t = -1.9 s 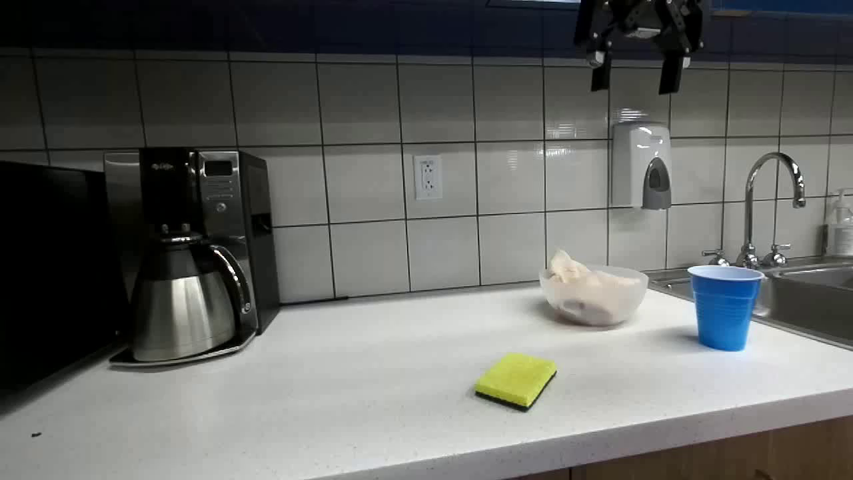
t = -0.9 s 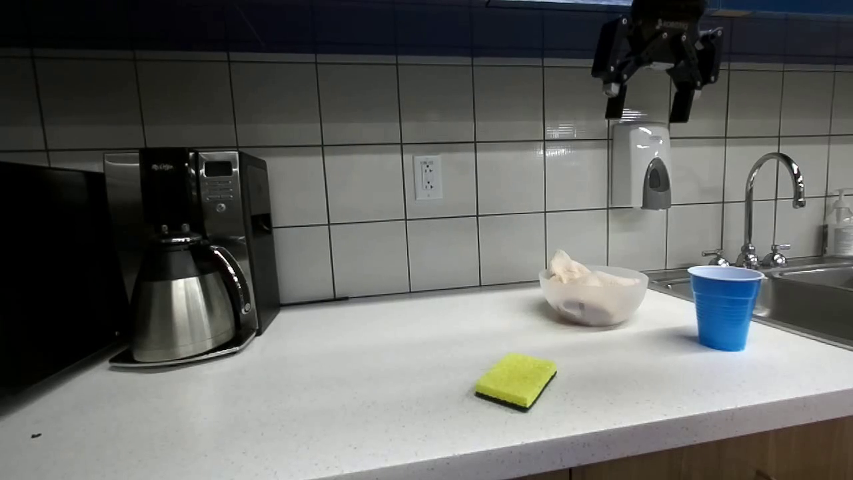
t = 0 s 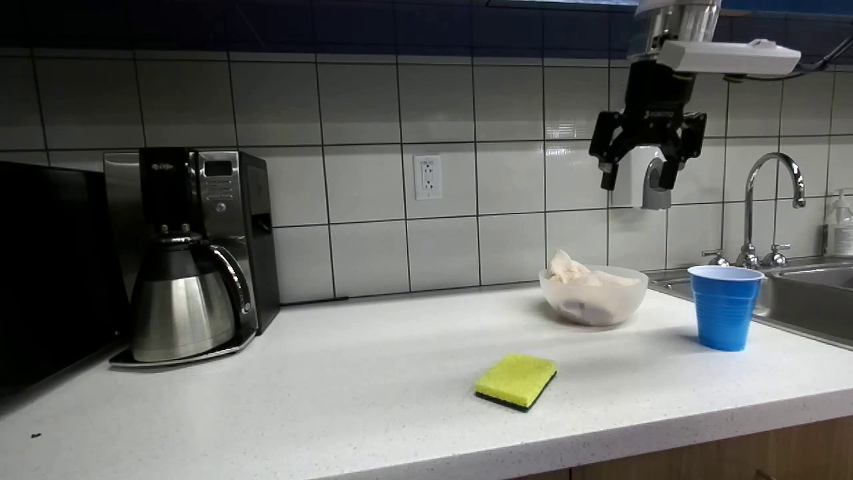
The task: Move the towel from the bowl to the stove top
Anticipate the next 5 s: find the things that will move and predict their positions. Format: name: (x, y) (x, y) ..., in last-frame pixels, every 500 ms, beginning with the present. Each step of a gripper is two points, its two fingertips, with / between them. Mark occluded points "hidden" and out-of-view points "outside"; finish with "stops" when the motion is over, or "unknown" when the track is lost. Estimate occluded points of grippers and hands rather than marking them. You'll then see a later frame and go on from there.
gripper: (663, 189)/(610, 190) (664, 223)/(614, 229) (654, 241)/(606, 247) (649, 252)/(601, 256) (640, 264)/(593, 265) (631, 274)/(585, 273) (631, 289)/(585, 287) (629, 293)/(583, 290) (626, 296)/(580, 293) (621, 301)/(586, 299) (607, 304)/(601, 304)

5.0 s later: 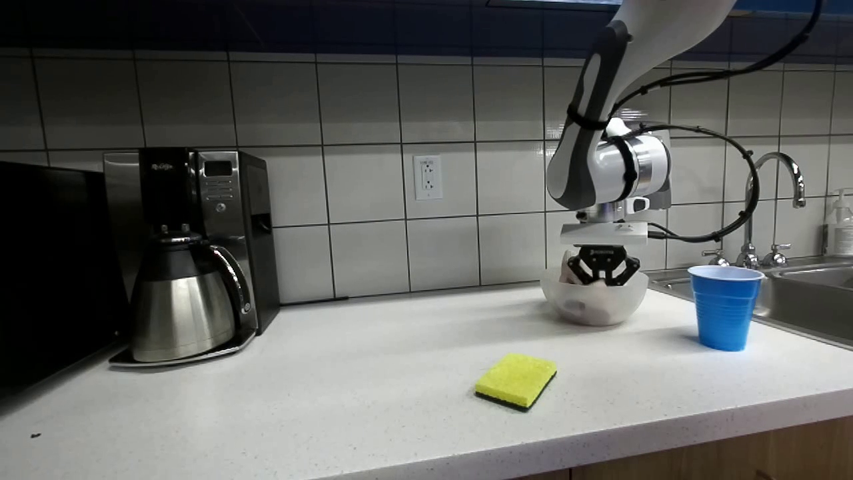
beige towel: (590, 291) (592, 289) (598, 280) (603, 263) (595, 242) (586, 225) (573, 221) (554, 228) (527, 249) (506, 283) (509, 300)
gripper: (607, 304)/(601, 304) (603, 293)/(601, 293) (607, 257)/(605, 257) (610, 224)/(607, 224) (599, 189)/(596, 189) (586, 166)/(583, 166) (567, 160)/(564, 160) (546, 169)/(543, 168) (520, 193)/(517, 192) (507, 216)/(504, 216) (525, 248)/(522, 248)

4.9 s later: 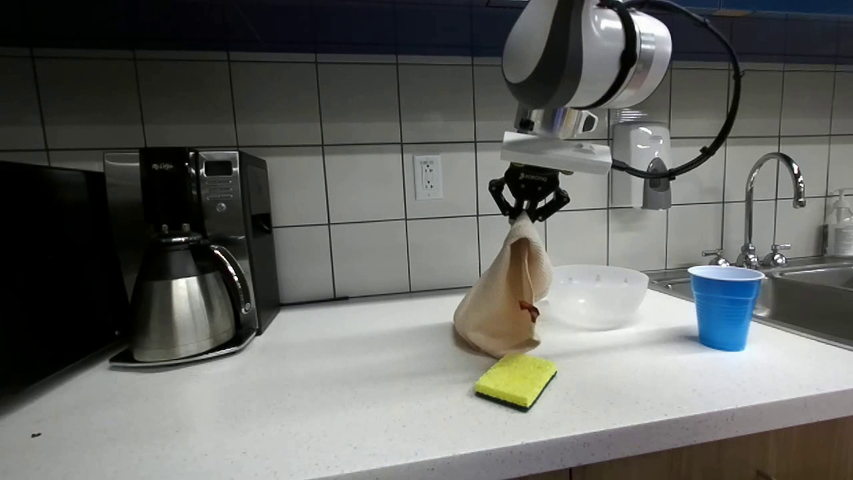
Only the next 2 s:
beige towel: (505, 297) (520, 309) (532, 320) (541, 328) (549, 337)
gripper: (518, 239)/(515, 239) (541, 264)/(538, 264) (550, 277)/(544, 276) (564, 269)/(527, 267) (576, 241)/(522, 233)

